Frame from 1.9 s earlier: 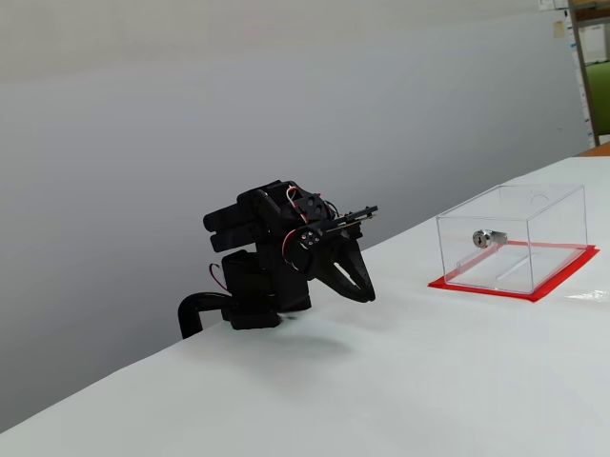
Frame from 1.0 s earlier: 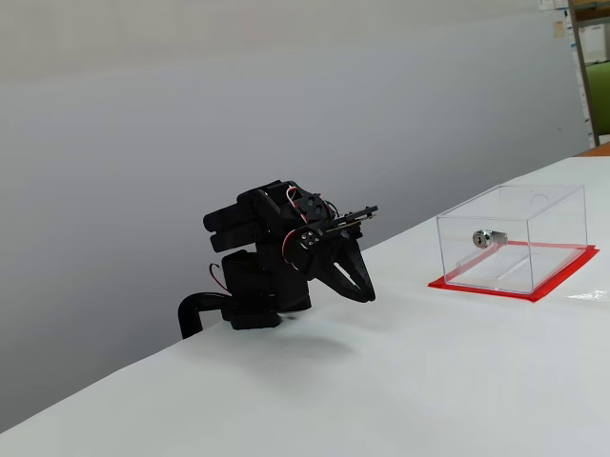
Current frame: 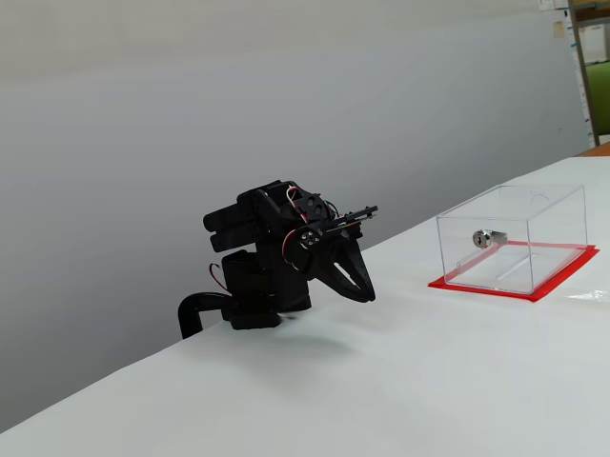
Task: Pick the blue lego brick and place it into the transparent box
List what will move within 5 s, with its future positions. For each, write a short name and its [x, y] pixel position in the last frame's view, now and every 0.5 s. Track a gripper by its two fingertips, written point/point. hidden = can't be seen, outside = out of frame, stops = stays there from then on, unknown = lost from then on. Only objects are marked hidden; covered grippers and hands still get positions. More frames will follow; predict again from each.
gripper: [368, 319]/[368, 319] [368, 319]/[368, 319] [368, 319]/[368, 319] [368, 319]/[368, 319] [368, 319]/[368, 319] [368, 319]/[368, 319] [368, 319]/[368, 319] [368, 319]/[368, 319] [369, 317]/[369, 317] [339, 279]/[339, 279] [299, 302]/[298, 302]

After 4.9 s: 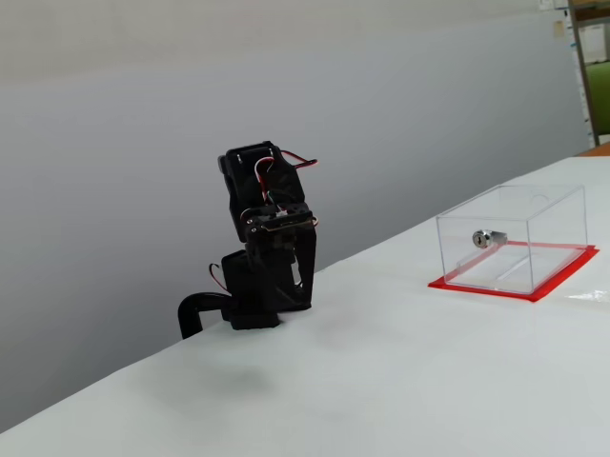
gripper: [303, 300]/[303, 300] [296, 305]/[296, 305] [284, 334]/[284, 334] [287, 372]/[275, 374] [291, 401]/[255, 408] [293, 430]/[240, 439] outside outside outside outside outside

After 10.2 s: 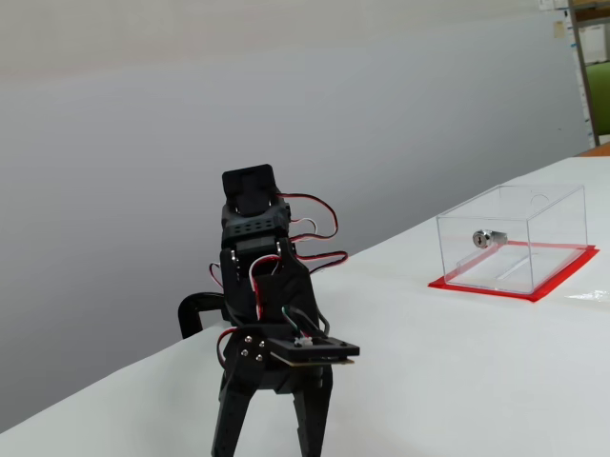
blue lego brick: hidden hidden hidden hidden hidden hidden hidden hidden hidden [325, 331] [357, 120]
gripper: outside outside outside outside outside outside outside outside outside [345, 340]/[316, 341] [379, 150]/[356, 146]

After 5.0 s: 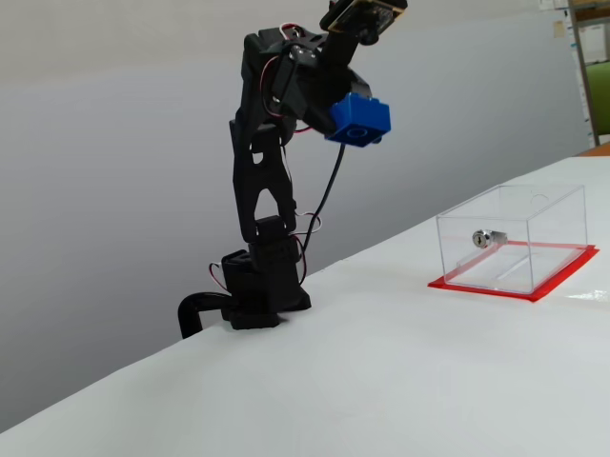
blue lego brick: [357, 120] [442, 37] [475, 57] [487, 94] [500, 130] [505, 174] [495, 263] stops
gripper: [379, 150]/[356, 146] [459, 59]/[449, 54] [477, 75]/[480, 70] [482, 135]/[489, 133] [503, 157]/[511, 156] [501, 162]/[511, 161] [502, 160]/[516, 158] [480, 146]/[481, 145] [424, 143]/[424, 143] [385, 211]/[385, 211] [388, 285]/[387, 285]

